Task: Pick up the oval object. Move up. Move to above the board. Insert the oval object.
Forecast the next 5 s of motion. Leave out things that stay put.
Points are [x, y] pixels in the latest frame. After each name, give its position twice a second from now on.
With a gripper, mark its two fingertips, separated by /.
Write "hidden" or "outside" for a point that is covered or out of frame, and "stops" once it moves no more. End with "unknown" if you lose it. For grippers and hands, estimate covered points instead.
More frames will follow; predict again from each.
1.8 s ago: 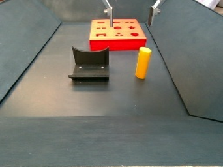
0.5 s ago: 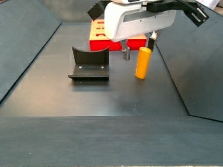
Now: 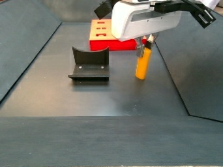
yellow oval peg: [143, 63] [143, 61] [144, 59] [146, 49] [147, 32] [148, 12] [143, 0] hidden hidden hidden hidden
gripper: [138, 56]/[147, 53] [140, 55]/[149, 52] [139, 55]/[148, 52] [141, 41]/[151, 39] [142, 22]/[153, 19] outside outside outside outside outside outside

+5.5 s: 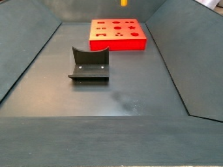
yellow oval peg: [124, 0] [123, 6] [121, 9] [117, 10] [117, 8] [116, 8] [115, 7] [115, 8] [115, 8] [115, 10] [116, 10]
gripper: outside outside outside/[125, 1] [116, 2]/[121, 4] [116, 0]/[120, 2] outside/[119, 2] outside/[117, 1] [114, 0]/[115, 2] [116, 0]/[116, 2] [117, 1]/[117, 3] [117, 3]/[117, 4]

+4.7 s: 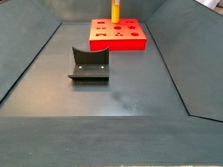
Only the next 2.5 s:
yellow oval peg: [115, 10] [116, 10] [117, 11] [117, 17] [116, 18] [115, 21]
gripper: [117, 3]/[117, 4] [117, 3]/[117, 4] [118, 3]/[118, 4] [119, 9]/[118, 11] [118, 9]/[117, 11] [117, 11]/[115, 14]

